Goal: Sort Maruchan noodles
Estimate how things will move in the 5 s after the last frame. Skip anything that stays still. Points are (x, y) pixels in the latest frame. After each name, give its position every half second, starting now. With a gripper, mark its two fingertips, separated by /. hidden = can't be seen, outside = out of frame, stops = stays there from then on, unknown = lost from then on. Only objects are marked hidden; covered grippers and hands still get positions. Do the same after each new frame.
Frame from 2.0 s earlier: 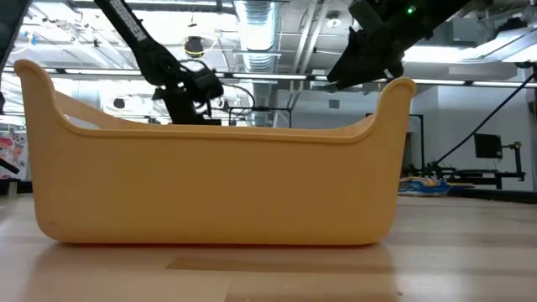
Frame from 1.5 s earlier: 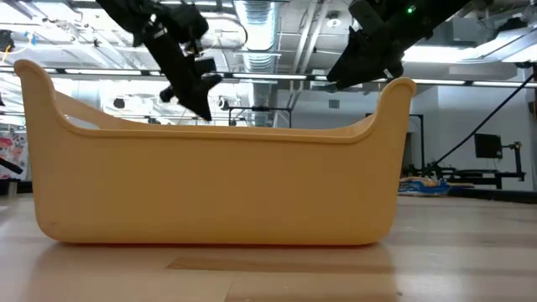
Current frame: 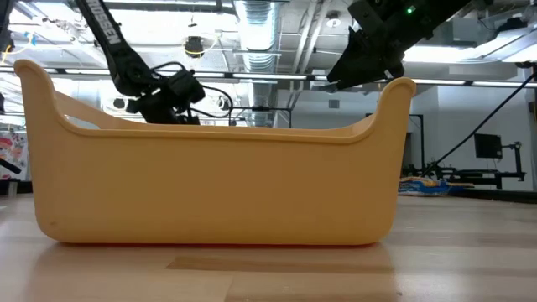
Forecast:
red Maruchan ramen packet: hidden hidden (182, 116) (203, 80) (236, 78) (246, 102) hidden hidden hidden hidden hidden
robot's left gripper: (181, 177)/(194, 177) (187, 181)/(187, 181) (188, 123)/(188, 123) (218, 65)/(218, 65) (256, 61)/(256, 61) (264, 80)/(264, 80) (260, 93)/(260, 94) (218, 77)/(220, 81) (153, 128)/(161, 127) (117, 155)/(129, 157) (131, 161)/(134, 161)

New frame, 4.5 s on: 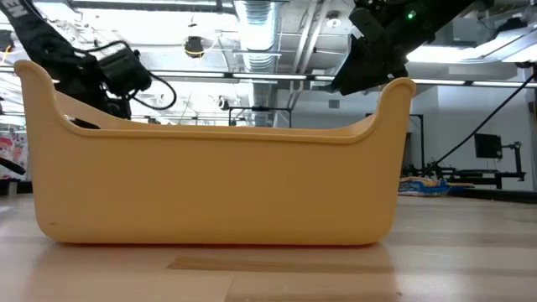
blue Maruchan ramen packet: (421, 186) (421, 186) (421, 186) (421, 186) (421, 186) (421, 186) (421, 186) (421, 186) (418, 187) (420, 189) (437, 192)
robot's left gripper: (117, 155)/(129, 157) (131, 161)/(134, 161) (128, 175)/(128, 175) (136, 186)/(136, 186) (134, 171)/(134, 171) (166, 89)/(166, 89) (167, 85)/(167, 85) (169, 81)/(169, 81) stops
robot's right gripper: (334, 86)/(343, 92) (334, 86)/(343, 92) (334, 86)/(343, 92) (336, 89)/(345, 94) (336, 89)/(345, 95) (364, 123)/(379, 123) (411, 165)/(422, 166) (422, 170)/(423, 170) (416, 188)/(417, 188) (423, 186)/(424, 186) (438, 172)/(438, 172)

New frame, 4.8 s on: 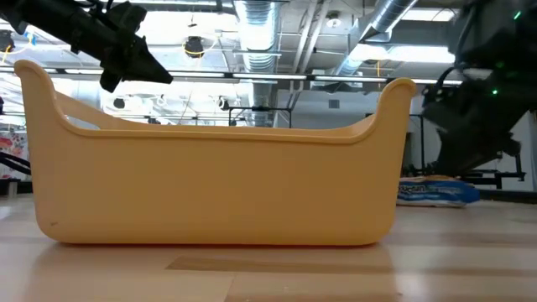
blue Maruchan ramen packet: (433, 191) (444, 192) (444, 192) (444, 192) (435, 192) (434, 158) (387, 132) (329, 108) (270, 84) hidden hidden
robot's right gripper: (435, 182)/(436, 182) (421, 138)/(422, 139) (430, 129)/(427, 140) (431, 159)/(417, 156) (435, 210)/(422, 192) (429, 163)/(429, 162) outside outside outside/(274, 8) (289, 16)/(273, 38) (355, 60)/(340, 67)

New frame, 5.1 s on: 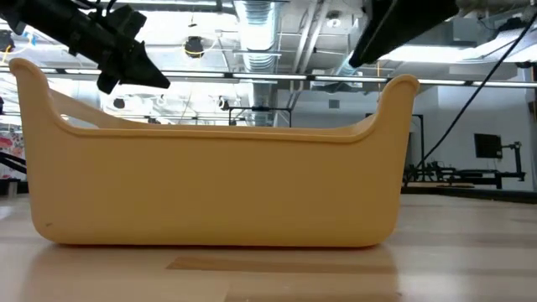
blue and yellow pasta bag: hidden hidden hidden hidden hidden hidden hidden hidden (179, 76) (179, 119) (179, 119)
robot's left gripper: (168, 83)/(168, 83) (172, 96)/(172, 96) (164, 140)/(168, 140) (141, 153)/(151, 153) (130, 171)/(141, 172) (128, 182)/(134, 184) (137, 157)/(137, 157) (149, 107)/(149, 107) (180, 47)/(180, 47) (216, 18)/(216, 18) (199, 49)/(200, 49)
robot's right gripper: (369, 60)/(355, 65) (404, 103)/(401, 103) (373, 104)/(375, 105) stops

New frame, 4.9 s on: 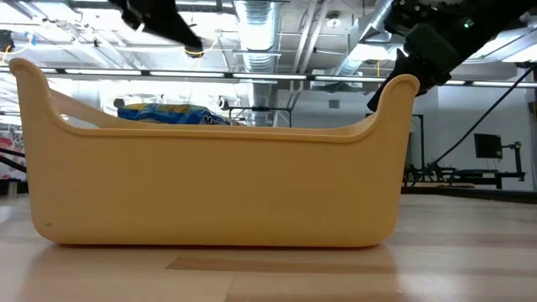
blue and yellow pasta bag: (179, 119) (179, 119) (179, 119) (179, 119) (179, 119) (179, 119) (189, 115) (188, 56) (196, 22) (225, 59) (185, 118)
orange plastic bin: (214, 175) (214, 175) (214, 175) (214, 175) (214, 175) (214, 175) (214, 175) (214, 175) (214, 175) (213, 175) (196, 176)
robot's left gripper: (203, 41)/(203, 41) (192, 81)/(196, 81) (195, 99)/(199, 85) (181, 119)/(187, 103) (183, 131)/(189, 114) (191, 131)/(197, 113) (198, 113)/(199, 112) (200, 70)/(200, 70) outside outside (216, 89)/(216, 89)

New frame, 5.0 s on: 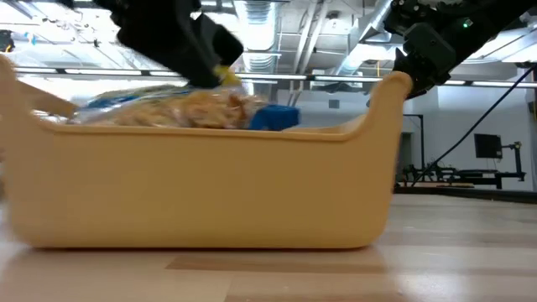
blue and yellow pasta bag: (185, 118) (197, 116) (202, 120) (203, 123) (203, 125) (203, 128) (210, 128) (216, 128) (223, 128) stops
orange plastic bin: (198, 176) (174, 176) (169, 176) (169, 176) (169, 176) (169, 176) (178, 176) (186, 177) (195, 177) stops
robot's left gripper: (222, 83)/(222, 83) (228, 94)/(226, 93) (246, 82)/(235, 74) (205, 47)/(189, 36) (117, 107)/(113, 107) (24, 121)/(24, 121) (34, 141)/(34, 141) (86, 153)/(85, 153) (143, 151)/(143, 151) (136, 107)/(136, 107) (150, 30)/(150, 30)
robot's right gripper: (368, 105)/(372, 107) (368, 105)/(372, 107) (368, 105)/(372, 107) (368, 105)/(372, 107) (368, 105)/(372, 107) (368, 105)/(372, 107) (368, 105)/(372, 107) (369, 106)/(372, 107) (367, 107)/(372, 108) (368, 107)/(372, 108) (388, 104)/(387, 114)

